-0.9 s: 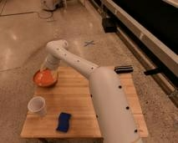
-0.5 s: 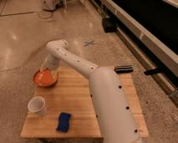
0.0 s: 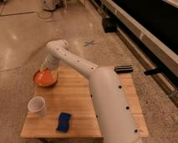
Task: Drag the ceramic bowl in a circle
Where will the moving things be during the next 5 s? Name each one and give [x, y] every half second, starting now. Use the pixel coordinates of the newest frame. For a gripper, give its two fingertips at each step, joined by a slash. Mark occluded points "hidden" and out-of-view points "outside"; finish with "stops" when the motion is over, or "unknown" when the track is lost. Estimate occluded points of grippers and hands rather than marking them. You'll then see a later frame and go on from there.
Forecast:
orange ceramic bowl: [46, 78] [46, 78] [46, 78] [46, 78] [46, 78] [46, 77] [46, 77] [55, 75] [64, 78] [63, 85] [55, 85]
robot's right gripper: [52, 78]/[38, 71] [52, 78]/[38, 71] [52, 78]/[38, 71] [53, 79]/[40, 73] [57, 82]/[45, 77] [58, 82]/[46, 79] [55, 81]/[53, 81] [64, 77]/[63, 77] [75, 81]/[74, 81] [74, 91]/[73, 90] [64, 95]/[63, 95]

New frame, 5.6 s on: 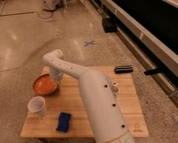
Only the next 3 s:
orange ceramic bowl: [46, 85] [56, 79] [66, 74] [71, 81] [67, 85] [58, 86] [48, 87]
robot's right gripper: [57, 87]/[56, 86] [63, 77]/[62, 77] [76, 75]/[75, 75] [82, 82]/[81, 82] [79, 94]/[78, 94] [66, 97]/[65, 97] [58, 91]/[57, 91]

